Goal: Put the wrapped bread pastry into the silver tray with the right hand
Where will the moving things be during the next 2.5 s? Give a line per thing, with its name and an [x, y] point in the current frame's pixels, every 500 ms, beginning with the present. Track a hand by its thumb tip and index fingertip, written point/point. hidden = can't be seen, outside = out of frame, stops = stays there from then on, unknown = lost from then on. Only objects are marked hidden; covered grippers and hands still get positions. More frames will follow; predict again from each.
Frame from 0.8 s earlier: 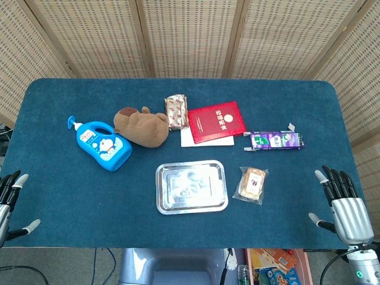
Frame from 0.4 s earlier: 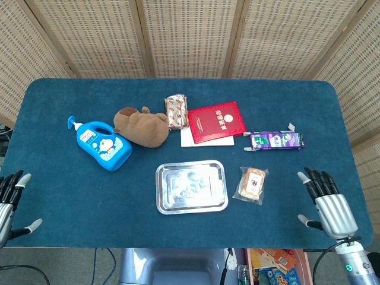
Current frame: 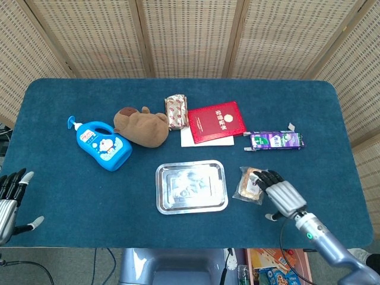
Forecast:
wrapped bread pastry: [251, 185] [250, 186] [239, 185] [199, 186] [186, 187] [189, 187]
right hand: [267, 216]/[250, 175] [252, 202]/[239, 172] [239, 197]/[229, 173] [198, 194]/[184, 174] [186, 190]/[168, 165] [228, 185]/[210, 150]

